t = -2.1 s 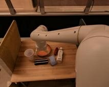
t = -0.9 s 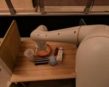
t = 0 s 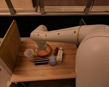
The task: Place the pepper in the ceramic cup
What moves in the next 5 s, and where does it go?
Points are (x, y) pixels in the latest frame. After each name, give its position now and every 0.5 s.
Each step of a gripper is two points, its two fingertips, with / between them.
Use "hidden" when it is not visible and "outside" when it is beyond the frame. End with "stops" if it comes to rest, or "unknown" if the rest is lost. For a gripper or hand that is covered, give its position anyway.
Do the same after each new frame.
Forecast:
robot's right gripper: (38, 54)/(48, 53) (36, 46)/(46, 43) (37, 44)/(46, 41) (41, 43)/(51, 41) (42, 44)/(51, 43) (44, 45)/(53, 45) (46, 46)/(54, 46) (49, 49)/(57, 49) (51, 49)/(59, 50) stops

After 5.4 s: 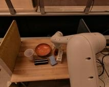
robot's right gripper: (53, 50)/(61, 50) (55, 49)/(63, 47) (51, 49)/(59, 47) (52, 50)/(60, 48) (53, 50)/(61, 49) (53, 50)/(61, 49) (52, 49)/(60, 48) (53, 51)/(60, 49) (54, 51)/(62, 49) (54, 51)/(61, 49) (52, 52)/(59, 49)

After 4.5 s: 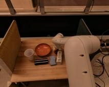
red pepper: (57, 51) (55, 50) (56, 50) (58, 50) (57, 49) (58, 49) (58, 44) (54, 41) (47, 40) (46, 40) (43, 39)
robot's right gripper: (54, 51)/(61, 49) (52, 52)/(59, 49) (52, 52)/(59, 49) (56, 51)/(63, 48) (56, 50)/(60, 48) (58, 49)/(59, 49) (58, 42)/(58, 42) (54, 38)/(54, 37) (45, 37)/(45, 37) (45, 37)/(45, 37) (36, 36)/(37, 35)

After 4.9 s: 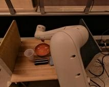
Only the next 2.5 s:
red pepper: (43, 39) hidden hidden (22, 43) (21, 45) (21, 45)
robot's right gripper: (40, 36)/(40, 36) (30, 36)/(30, 36) (26, 39)/(26, 38) (21, 45)/(22, 44) (20, 47)/(21, 45) (18, 50)/(23, 42)

